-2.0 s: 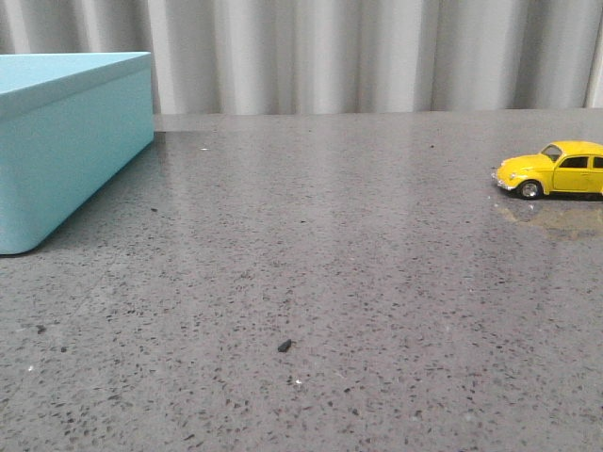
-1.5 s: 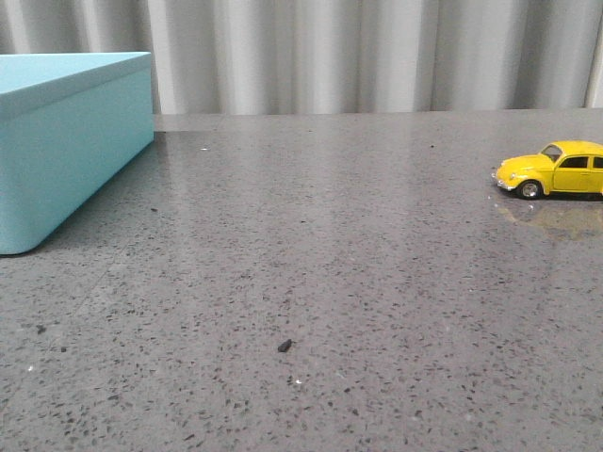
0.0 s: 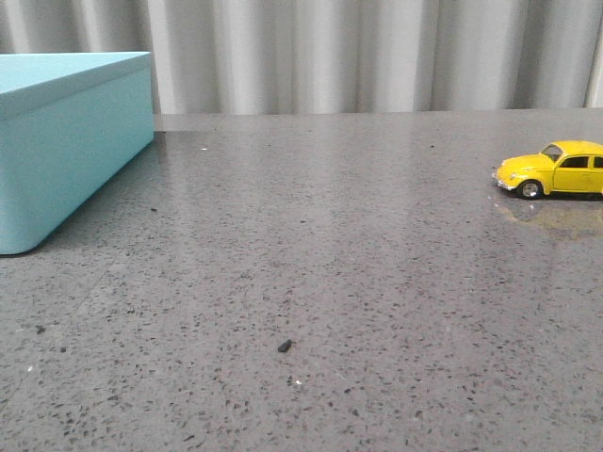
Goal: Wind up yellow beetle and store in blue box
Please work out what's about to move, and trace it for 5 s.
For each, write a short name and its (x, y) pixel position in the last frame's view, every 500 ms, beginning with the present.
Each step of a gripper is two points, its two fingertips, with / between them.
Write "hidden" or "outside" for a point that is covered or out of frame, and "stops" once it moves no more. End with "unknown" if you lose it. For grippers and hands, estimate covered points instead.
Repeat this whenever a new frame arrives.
robot's right gripper: outside outside outside outside outside outside outside (596, 129)/(597, 129) (583, 161)/(583, 161) (576, 160)/(576, 160) (573, 170)/(573, 170)

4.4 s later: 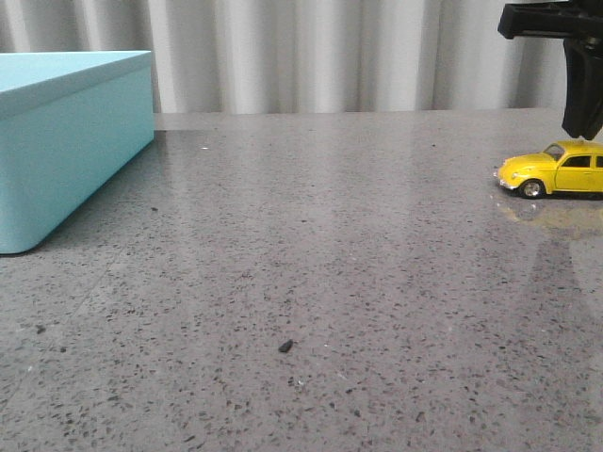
yellow toy beetle car: (560, 171) (557, 171) (559, 171) (582, 173) (601, 175) hidden (551, 173) (346, 165) (258, 161) (205, 158) (205, 158)
robot's right gripper: (576, 160)/(576, 160) (574, 168)/(574, 168) (576, 173)/(576, 173) outside outside outside outside outside outside outside outside

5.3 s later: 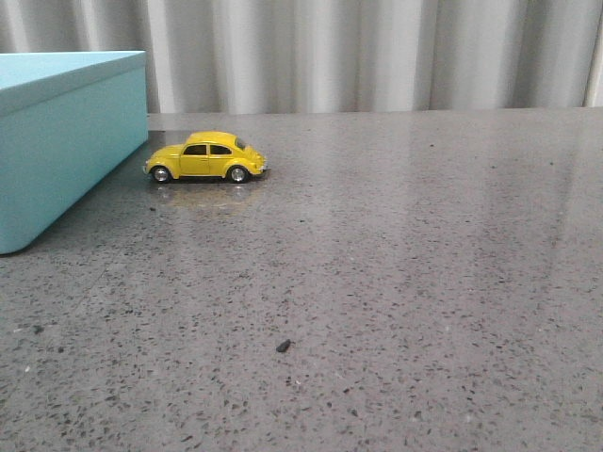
yellow toy beetle car: (205, 158) (205, 158) (205, 158) (205, 158) (205, 158) (205, 158) (205, 158) (205, 158) (205, 158) (210, 144) (218, 121)
robot's left gripper: outside outside outside/(178, 0) (187, 14)/(207, 42) (225, 65)/(240, 93) (209, 121)/(216, 148) (217, 142)/(217, 166) (222, 142)/(223, 176) (243, 175)/(243, 211) (242, 182)/(241, 205) (249, 157)/(249, 179)

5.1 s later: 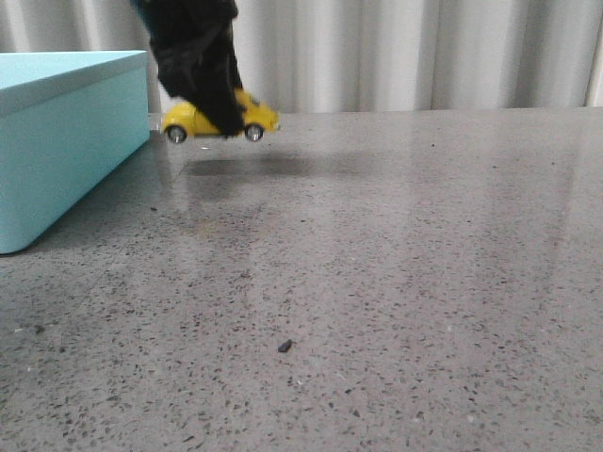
yellow toy beetle car: (220, 116) hidden hidden (8, 49) hidden hidden hidden hidden hidden hidden hidden
robot's left gripper: (252, 136)/(252, 157) outside/(236, 6) outside outside/(20, 90) (7, 176)/(28, 186) (2, 173)/(39, 188) outside/(37, 99) outside outside outside outside

